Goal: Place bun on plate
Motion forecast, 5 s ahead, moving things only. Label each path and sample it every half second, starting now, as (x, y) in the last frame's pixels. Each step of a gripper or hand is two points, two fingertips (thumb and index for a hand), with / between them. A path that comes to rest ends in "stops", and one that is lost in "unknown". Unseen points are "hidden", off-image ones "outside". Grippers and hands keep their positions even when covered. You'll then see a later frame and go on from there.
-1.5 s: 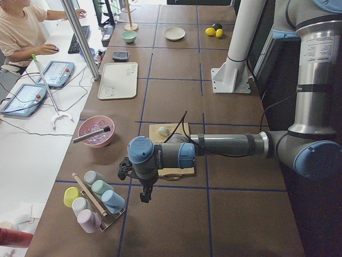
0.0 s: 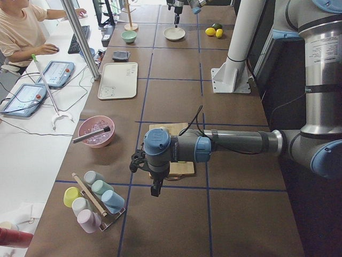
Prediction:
cream round plate: (174, 34) (176, 34) (177, 35) (176, 36) (166, 42) (166, 56) (166, 70) (166, 77) stops
hand on the right: (81, 15)/(87, 12) (81, 21)/(87, 19) (82, 26)/(87, 25) (81, 30)/(87, 29) (78, 32)/(85, 32) (75, 33)/(81, 32) (72, 34)/(77, 33) (70, 37)/(75, 37) (69, 38)/(74, 37) (68, 32)/(72, 31) (66, 26)/(70, 24)
robot's left gripper: (158, 193)/(164, 174) (159, 194)/(165, 175) (161, 195)/(166, 175) (161, 195)/(166, 175) (161, 195)/(166, 175) (160, 194)/(166, 175) (161, 195)/(166, 175) (160, 194)/(166, 175) (157, 188)/(164, 169) (155, 184)/(162, 165) (149, 179)/(158, 161)
robot's right gripper: (177, 28)/(176, 25) (178, 31)/(177, 28) (177, 30)/(177, 30) (175, 30)/(175, 30) (165, 38)/(165, 38) (160, 55)/(160, 55) (166, 67)/(166, 67) (170, 71)/(171, 70) (166, 54)/(168, 49) (164, 25)/(163, 20) (173, 9)/(170, 4)

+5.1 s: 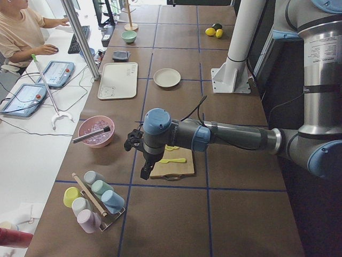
white bun: hidden hidden (164, 131) (164, 131) (164, 131) (164, 131) (164, 130) (165, 129) (163, 114) (165, 102) (168, 91)
hand on the left: (54, 46)/(58, 49) (66, 45)/(69, 49) (77, 44)/(81, 49) (76, 44)/(80, 48) (75, 44)/(79, 48) (68, 41)/(72, 44) (56, 35)/(60, 36) (43, 29)/(47, 28) stops
hand on the right: (66, 25)/(70, 24) (77, 25)/(81, 24) (86, 25)/(91, 25) (83, 25)/(87, 24) (80, 24)/(84, 24) outside outside outside outside outside outside
robot's left gripper: (147, 177)/(156, 160) (140, 161)/(152, 146) (152, 145)/(160, 131) (158, 135)/(164, 123) (162, 135)/(167, 124) (163, 137)/(169, 126) (164, 135)/(167, 129) (166, 132)/(167, 130) (165, 120)/(165, 118) (166, 91)/(166, 90) (172, 76)/(172, 75)
robot's right gripper: (174, 7)/(171, 2) (184, 1)/outside (186, 0)/outside stops

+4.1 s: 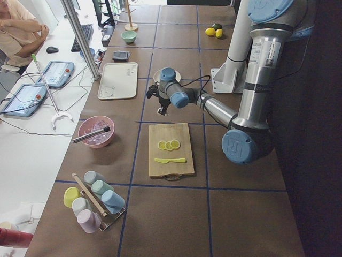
white bun: (162, 111) (165, 100) (168, 89) (171, 78) (172, 77) (172, 77) (172, 77) (172, 77) (172, 77) hidden hidden
hand on the left: (41, 29)/(45, 28) (41, 29)/(46, 28) (42, 30)/(46, 29) (43, 30)/(47, 29) (43, 30)/(47, 29) (43, 30)/(47, 29) (43, 31)/(47, 29) (41, 33)/(45, 33) (39, 36)/(43, 37) (40, 40)/(43, 42) (39, 41)/(42, 43)
hand on the right: outside outside outside (8, 28)/(2, 27) (8, 29)/(2, 28) (9, 29)/(3, 30) (10, 29)/(4, 30) (15, 30)/(10, 31) (21, 30)/(17, 32) (32, 37)/(28, 40) (42, 44)/(39, 47)
robot's left gripper: (164, 115)/(164, 114) (167, 87)/(168, 86) (173, 75)/(173, 75) (172, 80)/(172, 79) (172, 81)/(172, 78) (171, 82)/(172, 75) (171, 83)/(172, 75) (171, 80)/(172, 72) (166, 80)/(168, 72) (156, 96)/(162, 88) (152, 134)/(157, 121)

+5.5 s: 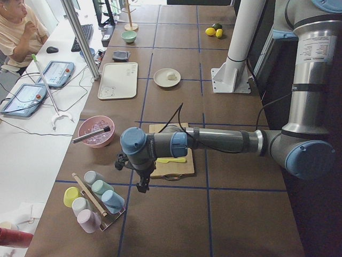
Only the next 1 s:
hand on the left: (28, 24)/(32, 22) (25, 20)/(28, 17) (22, 15)/(25, 12)
robot's left gripper: (147, 188)/(154, 169) (155, 210)/(159, 188) (151, 206)/(156, 184)

